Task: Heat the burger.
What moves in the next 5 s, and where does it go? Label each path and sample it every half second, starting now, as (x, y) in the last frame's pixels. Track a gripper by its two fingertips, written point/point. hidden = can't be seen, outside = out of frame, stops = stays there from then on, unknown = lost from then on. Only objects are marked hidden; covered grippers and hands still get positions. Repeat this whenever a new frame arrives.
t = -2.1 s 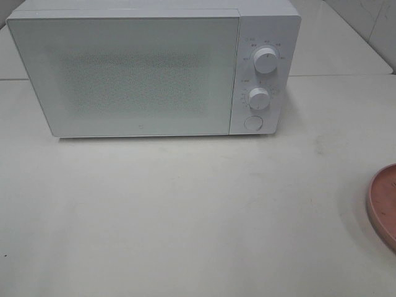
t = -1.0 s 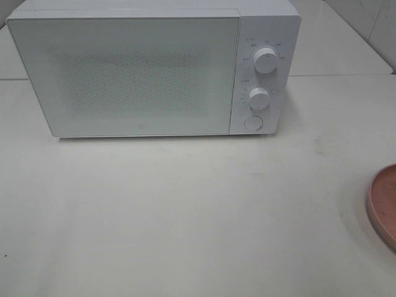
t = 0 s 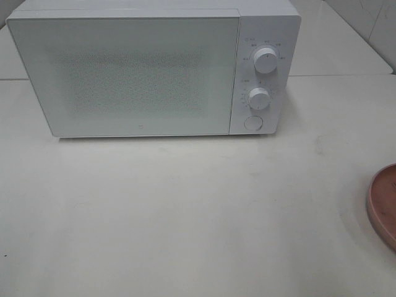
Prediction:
black robot gripper: outside (365, 74)/(369, 66) (350, 73)/(354, 64) (322, 87)/(327, 78) (292, 125)/(297, 117) (278, 135)/(282, 128) (273, 124)/(278, 117) (276, 120)/(281, 117) (290, 131)/(291, 139) (280, 141)/(281, 148) (260, 140)/(261, 146)

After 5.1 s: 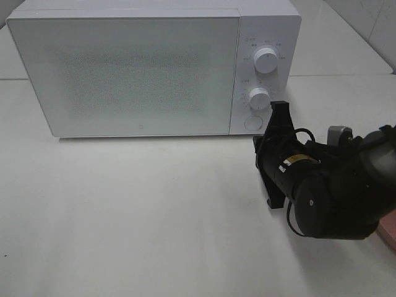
white microwave door: (132, 75) (132, 75) (132, 75) (132, 75) (130, 84) (110, 111) (81, 137) (66, 145) stops
black robot gripper: (256, 139)/(257, 145) (254, 132)/(255, 138) (252, 126)/(253, 132) (250, 121)/(251, 127) (249, 120)/(249, 125) (249, 119)/(249, 124) (252, 120)/(253, 126) (259, 124)/(259, 129) (252, 136)/(253, 141) (265, 175)/(269, 177) (295, 212)/(308, 211)

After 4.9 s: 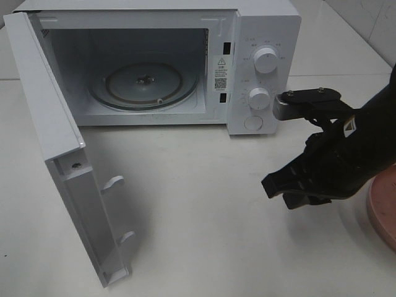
black robot gripper: (289, 205)/(295, 204) (332, 229)/(357, 223) (374, 225)/(393, 210) (379, 220)/(394, 203) (363, 236)/(389, 217) (358, 239)/(385, 220) (365, 237)/(385, 221) (376, 234)/(385, 225) (391, 235)/(395, 229) (395, 225)/(395, 218) (395, 220)/(395, 212)

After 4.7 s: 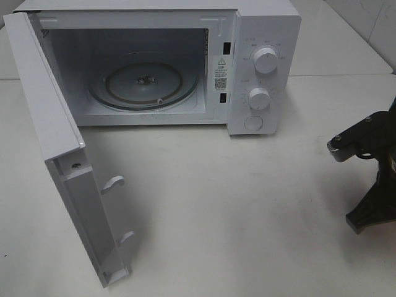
pink plate: hidden hidden (391, 194) (379, 198) (349, 176) (308, 161) (269, 151) (242, 146) (217, 150) (195, 143) (175, 128)
burger: hidden hidden (393, 162) (381, 166) (341, 144) (291, 132) (245, 125) (218, 120) (192, 128) (172, 122) (157, 107)
black robot gripper: (395, 217)/(395, 210) (395, 222)/(395, 214) (395, 228)/(395, 217) (391, 219)/(393, 208) (372, 187)/(374, 175) (336, 168)/(337, 155) (298, 155)/(298, 140) (276, 147)/(275, 133) (258, 148)/(257, 133) (235, 140)/(233, 126) (210, 124)/(209, 112)

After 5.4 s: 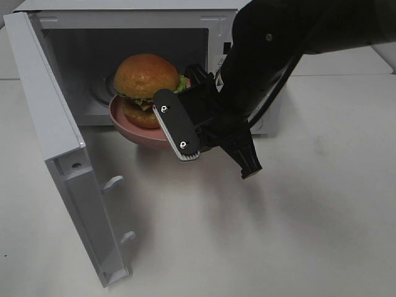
pink plate: (163, 112) (148, 102) (150, 90) (145, 80) (148, 81) stops
burger: (148, 90) (134, 81) (132, 67) (130, 59) (133, 61) (137, 62) stops
black robot gripper: (196, 108)/(194, 96) (178, 98)/(177, 87) (171, 92)/(171, 81) (162, 86)/(161, 76) (163, 89)/(162, 77) (163, 93)/(163, 78) (168, 106)/(168, 81) (173, 122)/(175, 86) (194, 133)/(197, 92) (219, 144)/(224, 98) (280, 153)/(286, 114)

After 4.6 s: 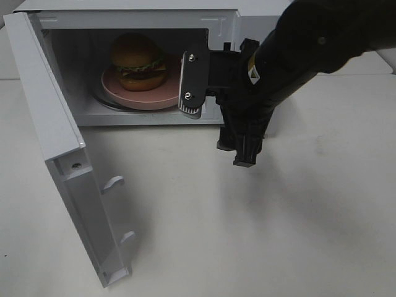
black robot gripper: (224, 146)/(229, 99) (294, 155)/(300, 118) (350, 162)/(357, 133) outside outside outside outside outside outside outside outside

